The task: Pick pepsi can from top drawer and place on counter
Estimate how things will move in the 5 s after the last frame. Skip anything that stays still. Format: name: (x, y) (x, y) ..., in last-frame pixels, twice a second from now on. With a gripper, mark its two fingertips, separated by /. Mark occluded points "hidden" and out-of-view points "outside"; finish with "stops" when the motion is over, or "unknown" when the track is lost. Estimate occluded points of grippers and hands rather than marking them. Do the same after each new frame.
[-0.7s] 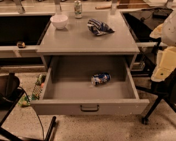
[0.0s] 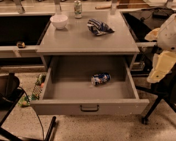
robot gripper with yellow fingers: (145, 38)/(149, 81) (132, 48)/(139, 87) (127, 52)/(136, 90) (122, 61)/(128, 95) (117, 64)/(123, 95) (114, 64)/(119, 93) (110, 65)/(114, 91) (105, 67)/(109, 91) (102, 69)/(105, 89) (100, 74)/(102, 85) (102, 73)/(104, 84)

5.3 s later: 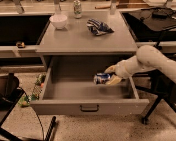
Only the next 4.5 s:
blue pepsi can: (104, 79) (110, 76) (115, 72) (116, 61) (116, 49) (117, 40) (115, 35) (116, 34) (117, 35) (119, 35)
robot gripper with yellow fingers: (105, 72)/(106, 84) (110, 68)/(112, 82) (116, 65)/(117, 79) (117, 53)/(117, 68) (118, 41)/(117, 56) (118, 32)/(117, 46) (118, 29)/(115, 41) (119, 28)/(115, 40) (119, 28)/(115, 39) (125, 22)/(115, 45)

